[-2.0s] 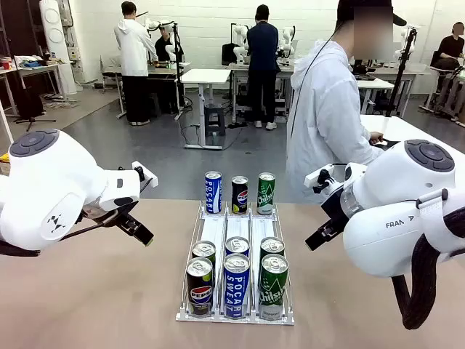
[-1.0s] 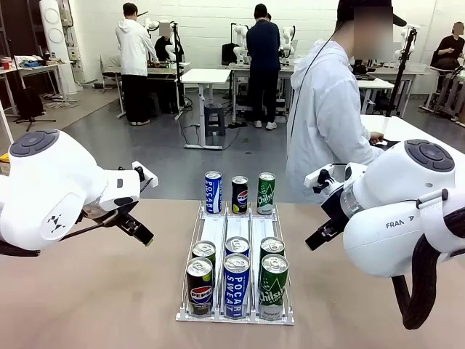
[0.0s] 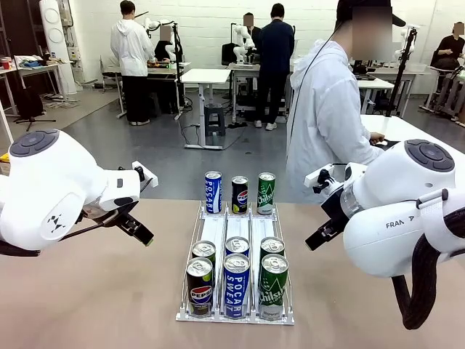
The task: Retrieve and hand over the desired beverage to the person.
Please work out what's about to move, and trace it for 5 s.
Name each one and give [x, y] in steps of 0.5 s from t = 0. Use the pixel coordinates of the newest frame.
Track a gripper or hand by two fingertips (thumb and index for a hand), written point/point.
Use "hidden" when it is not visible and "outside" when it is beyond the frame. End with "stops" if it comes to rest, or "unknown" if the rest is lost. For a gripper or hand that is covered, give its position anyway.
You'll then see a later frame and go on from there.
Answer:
black serving tray: [400, 158] [400, 158] hidden [400, 158] [400, 158] [390, 157] [372, 157] [347, 157] [312, 157] [277, 158] [255, 154]
hand on the left: outside outside outside [426, 169]/[424, 174] [421, 169]/[419, 174] [398, 167]/[397, 172] [364, 164]/[363, 170] [327, 160]/[326, 167] [284, 155]/[281, 162] [241, 149]/[236, 156] [212, 141]/[206, 150]
hand on the right: [376, 140]/[384, 139] [376, 140]/[384, 139] outside [375, 141]/[384, 140] [371, 141]/[380, 140] [368, 142]/[377, 141] [366, 143]/[376, 143] [357, 144]/[366, 146] [336, 148]/[343, 152] [314, 151]/[319, 157] [303, 149]/[307, 158]
robot's left gripper: [149, 243]/[126, 226] [148, 242]/[126, 225] [142, 200]/[121, 179] [132, 153]/[107, 130] [135, 160]/[111, 138] [82, 133]/[76, 130] [10, 113]/[11, 122] outside stops
robot's right gripper: [333, 231]/[309, 248] [334, 231]/[309, 247] [348, 194]/[323, 212] [369, 128]/[341, 147] [371, 128]/[343, 147] [432, 126]/[421, 125] outside outside stops

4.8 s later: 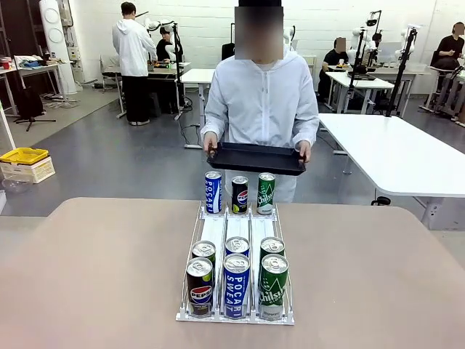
black serving tray: [256, 159] [252, 148] [247, 142] [236, 149] [231, 153] [236, 150] [242, 148] [245, 147] [244, 149] stops
blue Pocari Sweat can: [213, 193] [213, 193] [213, 193] [213, 193] [213, 193] [213, 193] [213, 193] [213, 192] [213, 189] [213, 187] [214, 170]
hand on the left: [215, 146]/[209, 153] [208, 132]/[202, 144] [198, 123]/[193, 138] [180, 131]/[176, 148] [175, 135]/[170, 153] [183, 134]/[179, 149] [191, 132]/[187, 146] [197, 137]/[197, 147] [201, 149]/[206, 155] [204, 162]/[216, 163] [205, 156]/[222, 153]
hand on the right: [302, 153]/[305, 161] [305, 143]/[310, 154] [305, 136]/[310, 150] [292, 140]/[296, 153] [286, 144]/[291, 156] [289, 142]/[294, 154] [293, 141]/[297, 152] [294, 141]/[299, 152] [293, 142]/[298, 154] stops

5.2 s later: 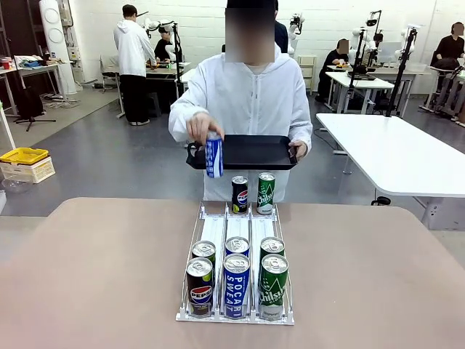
black serving tray: [243, 152] [242, 151] [243, 151] [245, 153] [246, 153] [246, 153] [236, 153] [234, 157] [238, 154] [244, 151] [247, 149]
blue Pocari Sweat can: [214, 155] [214, 117] [215, 127] [215, 170] [214, 190] [213, 193] [213, 193] [213, 193] [213, 193] hidden hidden
hand on the left: [204, 142]/[222, 138] [203, 100]/[223, 97] [204, 110]/[225, 106] [206, 155]/[225, 152] [213, 167]/[210, 172] [195, 139]/[188, 159] [187, 142]/[182, 154] [184, 147]/[180, 159] [185, 145]/[181, 156] outside outside
hand on the right: [291, 144]/[297, 156] [289, 143]/[296, 156] [291, 143]/[297, 156] [292, 144]/[299, 156] [293, 145]/[299, 156] [293, 145]/[299, 156] [283, 147]/[290, 158] [281, 150]/[288, 160] [285, 147]/[292, 157] [291, 144]/[297, 155] [294, 141]/[299, 152]
robot's left gripper: outside outside outside outside outside outside [0, 113]/outside [100, 142]/[86, 148] [199, 200]/[156, 193] [212, 226]/[168, 216] [210, 224]/[166, 214]

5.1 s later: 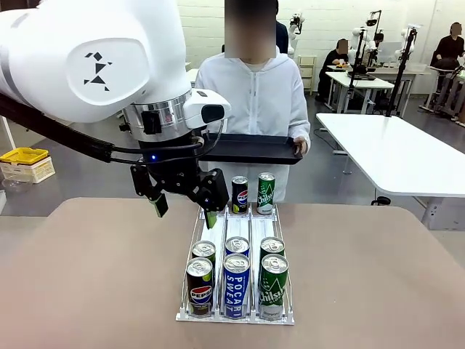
robot's left gripper: [210, 224]/[166, 214] [231, 250]/[182, 242] [254, 252]/[207, 251] [259, 256]/[214, 256] [260, 264]/[215, 262] [255, 265]/[211, 262] [258, 266]/[214, 263] [256, 269]/[213, 266] [256, 270]/[213, 267] [255, 271]/[211, 268] [251, 272]/[215, 269]

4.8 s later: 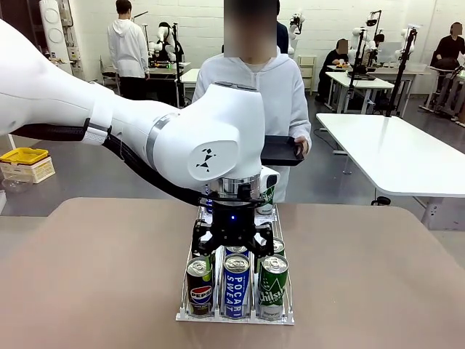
black serving tray: [249, 150] [249, 150] [249, 150] [249, 150] [247, 148] [245, 142] [241, 139] [232, 156] [230, 181] [229, 184] [232, 186]
blue Pocari Sweat can: [235, 286] [235, 286] [235, 286] [234, 281] [235, 239] [244, 176] [248, 153] stops
blue Pocari Sweat can: [237, 267] [237, 267] [237, 267] [237, 267] [235, 286] stops
hand on the left: outside outside outside outside [202, 137]/[193, 146] [201, 128]/[193, 139] [195, 124]/[187, 137] [179, 133]/[168, 150] [169, 156]/[155, 177] [166, 159]/[154, 179] [168, 162]/[156, 181]
hand on the right: [295, 141]/[301, 153] [295, 141]/[301, 153] [295, 141]/[301, 153] [295, 141]/[301, 153] [296, 139]/[302, 151] [296, 130]/[303, 142] [298, 125]/[304, 139] [302, 140]/[304, 161] [299, 156]/[307, 178] [298, 159]/[306, 180] [301, 161]/[309, 182]
robot's left gripper: [255, 271]/[211, 268] [235, 274]/[233, 274] [250, 272]/[223, 271] [249, 274]/[222, 272] [251, 223]/[220, 218] [263, 130]/[227, 131] [265, 127]/[231, 126] stops

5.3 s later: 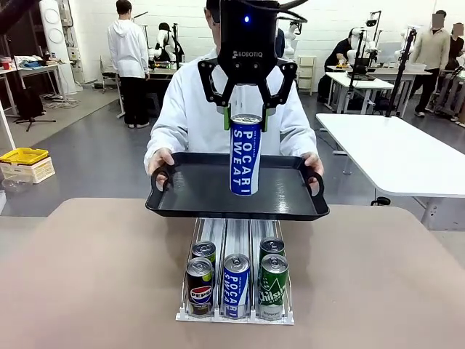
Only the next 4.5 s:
black serving tray: [237, 187] [240, 186] [242, 185] [238, 185] [239, 186] [240, 183] [240, 180] [241, 159] [242, 137] [240, 139]
blue Pocari Sweat can: [245, 155] [251, 157] [260, 159] [269, 164] [268, 172] [269, 170] [270, 167] [267, 145] [264, 124] [257, 128]
hand on the left: [172, 163]/[161, 182] [173, 163]/[164, 181] [172, 162]/[165, 180] [166, 160]/[162, 179] [167, 160]/[163, 180] [170, 157]/[166, 176] [172, 154]/[168, 172] [181, 137]/[175, 153] [189, 119]/[183, 133] [192, 123]/[188, 134]
hand on the right: [306, 162]/[314, 183] [309, 164]/[318, 184] [311, 165]/[320, 184] [308, 165]/[317, 184] [307, 168]/[315, 186] [308, 166]/[316, 184] [310, 164]/[317, 182] [303, 147]/[311, 161] [296, 129]/[306, 139] [288, 131]/[294, 142]
robot's left gripper: [262, 130]/[230, 129] [265, 133]/[236, 132] [275, 140]/[249, 138] [283, 146]/[258, 146] [287, 154]/[254, 152] [289, 152]/[251, 150] [290, 152]/[249, 149] [281, 106]/[235, 108] [191, 122]/[151, 123] [181, 155]/[142, 154]

